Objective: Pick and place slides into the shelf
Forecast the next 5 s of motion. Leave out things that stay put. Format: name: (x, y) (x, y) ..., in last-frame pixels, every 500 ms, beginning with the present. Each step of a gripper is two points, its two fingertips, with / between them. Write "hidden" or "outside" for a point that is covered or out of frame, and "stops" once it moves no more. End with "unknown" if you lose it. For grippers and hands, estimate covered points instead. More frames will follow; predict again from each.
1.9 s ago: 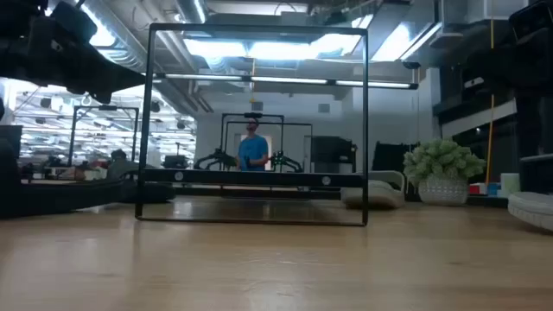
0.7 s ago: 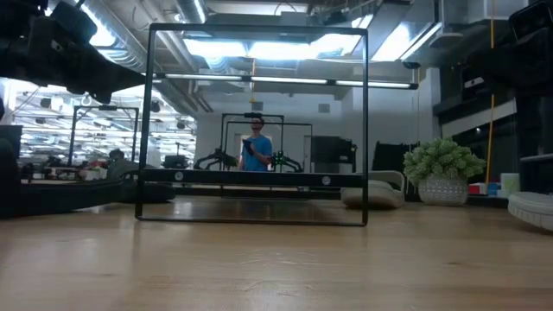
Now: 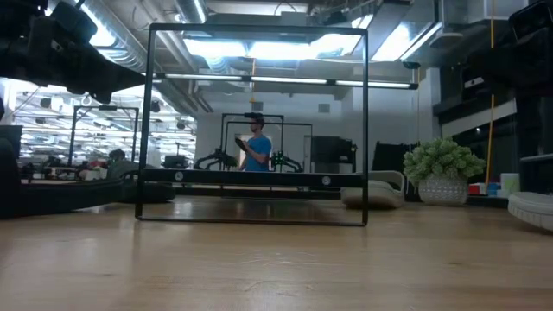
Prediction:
robot's left gripper: (144, 82)/(144, 82) (144, 82)/(144, 82) (144, 82)/(144, 82) (144, 82)/(144, 82) (144, 82)/(144, 82) (144, 82)/(144, 82) (146, 83)/(146, 83) (142, 76)/(142, 76) (144, 77)/(144, 77) (147, 73)/(147, 73) (146, 62)/(146, 62)
robot's right gripper: (468, 56)/(466, 57) (468, 56)/(466, 57) (468, 56)/(466, 57) (468, 56)/(466, 57) (468, 56)/(466, 57) (468, 56)/(466, 57) (468, 56)/(466, 57) (468, 56)/(466, 57) (460, 58)/(458, 59) (439, 55)/(439, 55) (435, 51)/(435, 52)

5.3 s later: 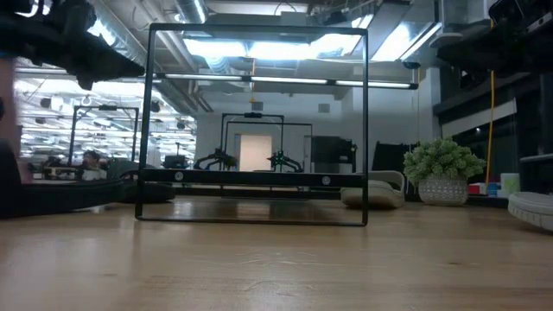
black slide sandal: (140, 184) (140, 184) (140, 184) (140, 184) (140, 184) (140, 184) (140, 184) (139, 184) (138, 185) (140, 183) (151, 162)
robot's left gripper: (144, 74)/(144, 74) (153, 81)/(153, 81) (165, 91)/(165, 91) (159, 121)/(159, 121) (161, 121)/(163, 117) (148, 135)/(153, 129) (143, 160)/(149, 155) (136, 168)/(143, 162) (134, 168)/(140, 163) (138, 164)/(138, 164) (153, 144)/(153, 144)
robot's right gripper: (435, 51)/(435, 52) (435, 49)/(435, 49) (436, 54)/(435, 55) (436, 57)/(435, 57) (436, 57)/(436, 57) (436, 57)/(436, 57) (437, 63)/(436, 64) (437, 66)/(436, 66) (437, 66)/(436, 67) (438, 73)/(438, 73) (438, 76)/(438, 76)

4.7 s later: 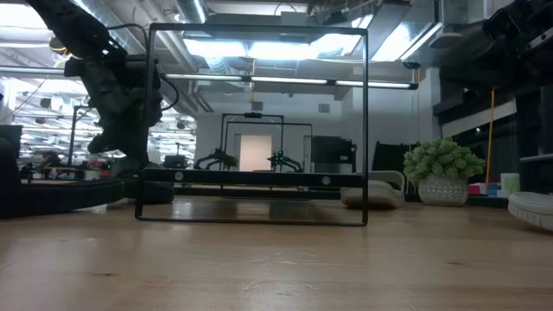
black slide sandal: (141, 182) (158, 148) (180, 128) (210, 128) (240, 129) (260, 134) (266, 145) (272, 157) stops
robot's left gripper: (144, 161)/(144, 161) (164, 122)/(164, 122) (183, 100)/(183, 100) (207, 85)/(207, 85) (243, 94)/(243, 94) (264, 113)/(264, 113) (273, 119)/(273, 119) (273, 139)/(273, 139) (271, 141)/(271, 141) (275, 134)/(275, 134) (269, 135)/(269, 135)
robot's right gripper: (438, 74)/(438, 74) (439, 76)/(438, 77) (439, 76)/(438, 77) (438, 76)/(438, 76) (438, 76)/(438, 76) (438, 76)/(438, 76) (437, 65)/(436, 66) (436, 72)/(436, 72) (436, 76)/(436, 76) (437, 81)/(437, 81) (438, 86)/(438, 86)

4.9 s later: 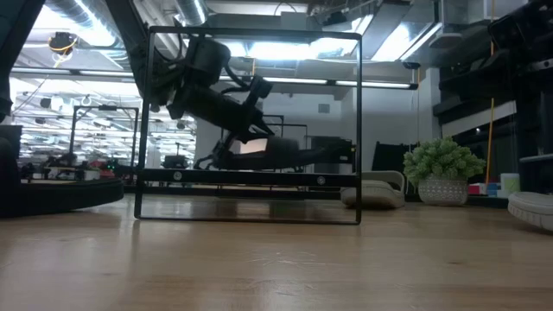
black slide sandal: (276, 155) (274, 157) (271, 159) (266, 162) (261, 164) stops
robot's left gripper: (271, 133)/(271, 133) (266, 139)/(267, 137) (264, 141)/(268, 135) (263, 141)/(267, 137) (259, 149)/(263, 146) (260, 149)/(264, 146) (260, 149)/(264, 147) (258, 149)/(263, 146) (253, 149)/(265, 145) (253, 123)/(265, 119) (258, 86)/(265, 83)
robot's right gripper: (438, 86)/(438, 86) (438, 86)/(438, 86) (439, 85)/(438, 86) (440, 84)/(440, 85) (440, 83)/(439, 83) (439, 81)/(439, 82) (438, 71)/(437, 71) (438, 70)/(437, 70) (441, 68)/(440, 68) (440, 59)/(439, 59) (439, 48)/(439, 48)

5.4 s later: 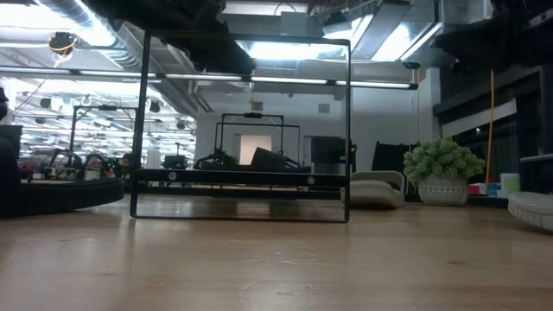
black slide sandal: (36, 188) (36, 188) (36, 188) (36, 188) (36, 188) (36, 188) (36, 188) (34, 189) (26, 189) (24, 185) (30, 166)
robot's left gripper: (249, 73)/(252, 68) (250, 62)/(252, 55) (226, 63)/(221, 54) (173, 22)/outside (119, 73)/(104, 50) (49, 94)/(21, 70) (29, 97)/outside (5, 140)/outside outside outside outside
robot's right gripper: (433, 39)/(433, 40) (403, 44)/(403, 45) (410, 14)/(409, 15) (416, 1)/(416, 2) (414, 10)/(413, 10) outside (403, 2)/(403, 2) stops

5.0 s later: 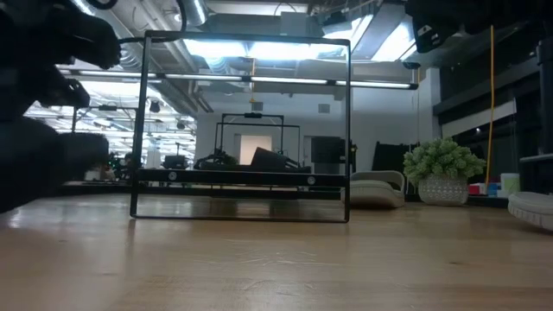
black slide sandal: (30, 166) (69, 143) (137, 102) (200, 82) (242, 97) (266, 120) (266, 137) (253, 150) (252, 154) (251, 156) (249, 158)
robot's left gripper: outside (70, 112)/(70, 112) (140, 66)/(140, 66) (199, 52)/(199, 52) (246, 70)/(246, 70) (275, 94)/(275, 94) (267, 112)/(267, 112) (257, 129)/(257, 129) (259, 130)/(261, 128) (253, 135)/(261, 128) (255, 110)/(262, 102)
robot's right gripper: (404, 3)/(403, 4) (404, 4)/(403, 5) (404, 4)/(403, 4) (400, 8)/(400, 9) (399, 21)/(399, 22) (395, 31)/(395, 31) (398, 42)/(398, 42) stops

